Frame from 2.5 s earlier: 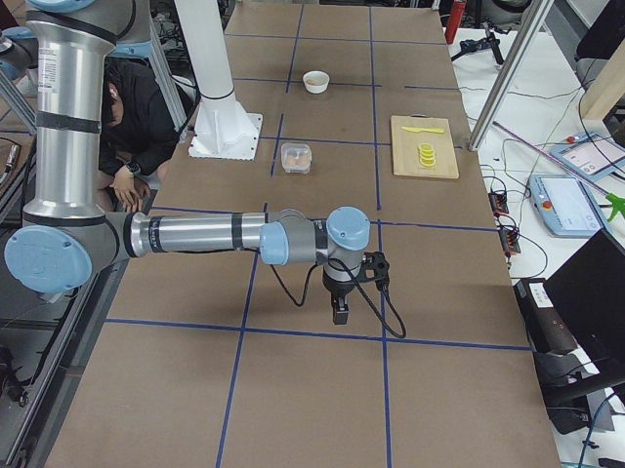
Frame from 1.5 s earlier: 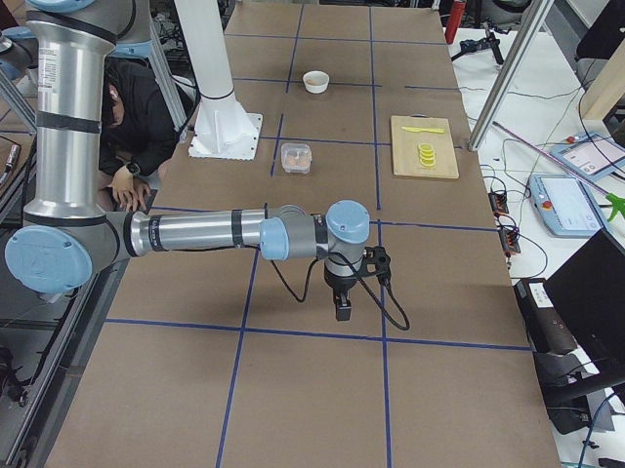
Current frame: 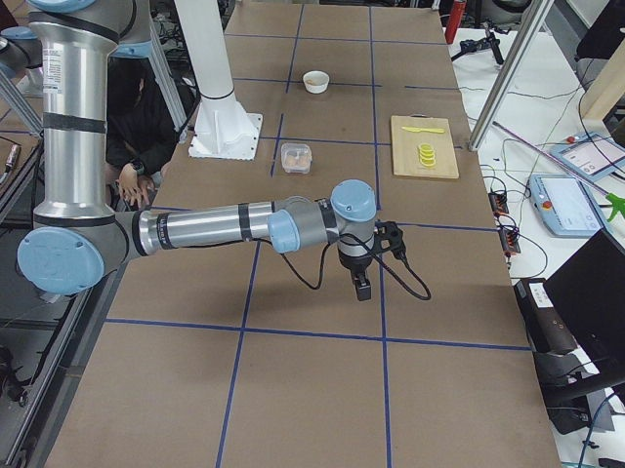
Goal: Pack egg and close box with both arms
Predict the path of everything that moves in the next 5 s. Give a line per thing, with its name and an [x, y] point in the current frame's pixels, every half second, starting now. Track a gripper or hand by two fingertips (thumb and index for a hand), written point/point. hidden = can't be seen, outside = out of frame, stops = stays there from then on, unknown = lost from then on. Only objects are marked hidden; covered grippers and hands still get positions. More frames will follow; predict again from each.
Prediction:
hand on the right: [140, 191]/[139, 207] [138, 190]/[140, 203] [136, 188]/[142, 200] [135, 187]/[144, 196] [133, 187]/[142, 196] [130, 186]/[141, 196] [126, 185]/[135, 195] [117, 180]/[119, 191] [109, 176]/[103, 187] [107, 176]/[101, 188] [111, 181]/[110, 193]
robot's left gripper: outside [356, 7]/[344, 13] [343, 35]/[329, 40] [331, 58]/[319, 62] [322, 73]/[310, 76] [320, 79]/[311, 82] [319, 81]/[309, 85] stops
robot's right gripper: [352, 266]/[361, 296] [350, 268]/[359, 298] [349, 269]/[358, 299] [349, 269]/[358, 299] [349, 269]/[357, 300] [348, 270]/[357, 300] [346, 271]/[355, 301] stops

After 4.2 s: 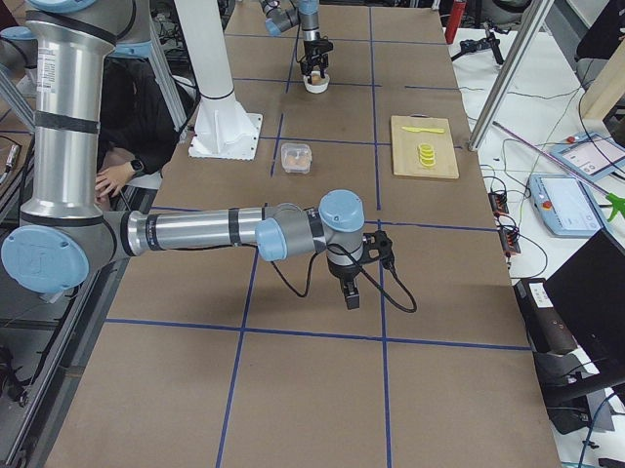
brown egg: [315, 78] [315, 78] [315, 77] [314, 77] [315, 77] [317, 77] [325, 76] [333, 76] [332, 84] [318, 107] [307, 126]
hand on the left: outside outside outside [108, 106]/[103, 89] [109, 105]/[103, 89] [111, 103]/[103, 89] [114, 101]/[104, 87] [117, 100]/[106, 84] [116, 116]/[103, 106] [112, 142]/[99, 142] [116, 111]/[104, 101]
hand on the right: [104, 174]/[96, 185] [109, 178]/[105, 190] [113, 183]/[114, 196] [117, 187]/[123, 201] stops
robot's left gripper: [320, 81]/[308, 86] [319, 82]/[308, 87] [320, 82]/[308, 87] [319, 83]/[306, 88] [320, 82]/[308, 88] [320, 82]/[310, 86] [329, 73]/[319, 78] [338, 73]/[328, 79] [340, 90]/[334, 93] [317, 116]/[316, 114] [306, 135]/[306, 131]

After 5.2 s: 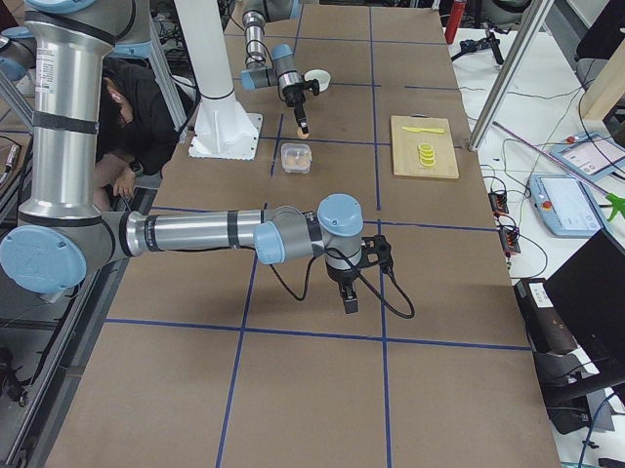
brown egg: [303, 133] [304, 139] [302, 140] [301, 141] [301, 141] [301, 142] [300, 152] stops
robot's left gripper: [305, 140]/[305, 136] [306, 145]/[306, 142] [307, 147]/[307, 144] [304, 148]/[304, 145] [304, 148]/[304, 145] [304, 148]/[304, 145] [304, 147]/[303, 145] [304, 147]/[303, 143] [304, 135]/[301, 134] [326, 105]/[320, 111] [366, 60]/[356, 70]

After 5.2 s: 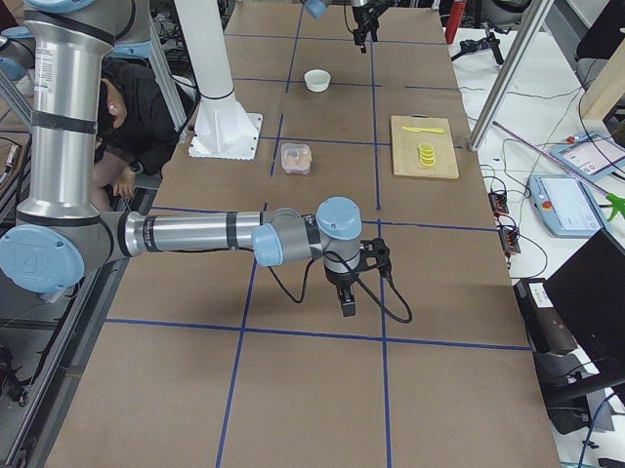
hand on the left: [109, 106]/[103, 86] outside outside outside [95, 144]/[89, 142] [90, 143]/[83, 141] [83, 141]/[74, 138] [76, 139]/[64, 135] stops
robot's left gripper: [372, 45]/[362, 55] [375, 3]/[368, 13] outside stops
robot's right gripper: [340, 280]/[347, 311] [339, 280]/[346, 312] [340, 279]/[347, 310] [340, 278]/[347, 309] [339, 270]/[347, 300] [328, 233]/[330, 257] [316, 202]/[315, 204] [308, 162]/[308, 162] [300, 141]/[300, 141] [313, 145]/[313, 145] [332, 193]/[332, 194]

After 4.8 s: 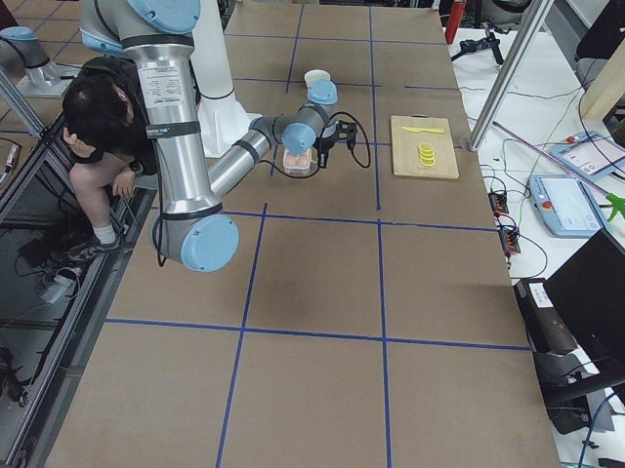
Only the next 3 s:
hand on the left: [75, 137]/[64, 130] [77, 139]/[65, 137] [88, 143]/[77, 141] [100, 147]/[90, 144] [109, 150]/[101, 147] outside outside
robot's right gripper: [323, 168]/[323, 168] [347, 227]/[347, 230] [351, 272]/[356, 294] [337, 291]/[341, 321] [331, 297]/[333, 328] stops

